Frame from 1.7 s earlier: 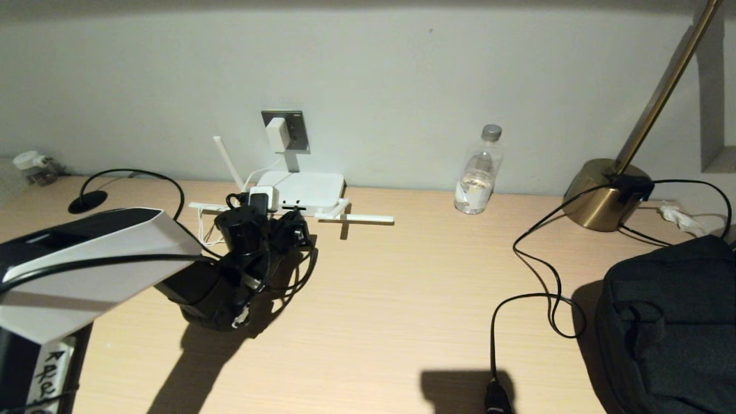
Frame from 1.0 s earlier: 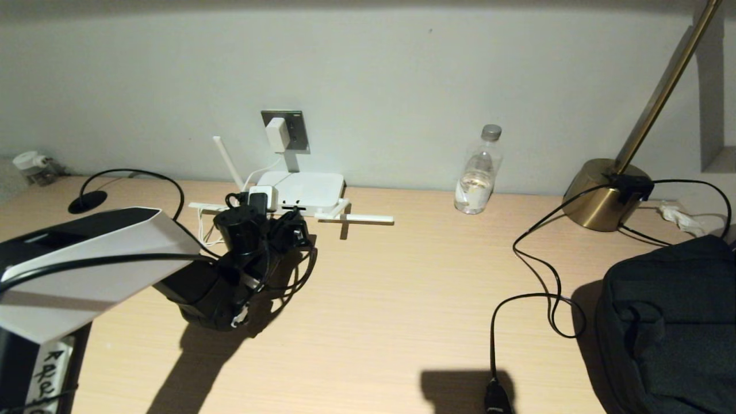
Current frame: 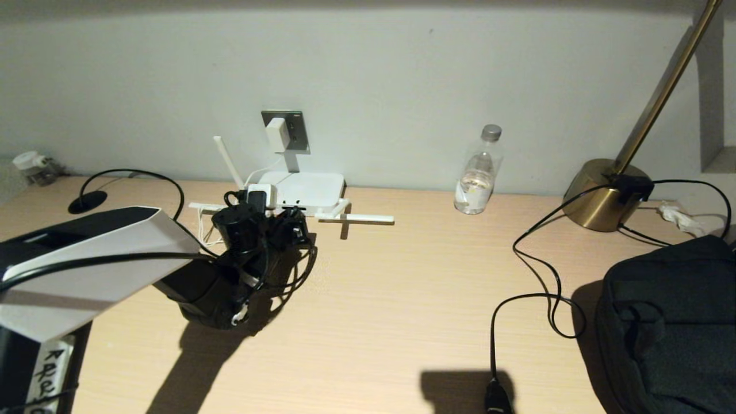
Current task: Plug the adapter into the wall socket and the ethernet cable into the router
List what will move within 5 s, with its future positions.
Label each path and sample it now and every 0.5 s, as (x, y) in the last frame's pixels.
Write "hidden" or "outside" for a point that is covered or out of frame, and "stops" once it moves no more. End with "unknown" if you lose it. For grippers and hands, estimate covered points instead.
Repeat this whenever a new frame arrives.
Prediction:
robot's left gripper: (284, 213) (284, 210) (286, 210) (293, 205) (265, 158) (154, 186) (36, 369) outside stops

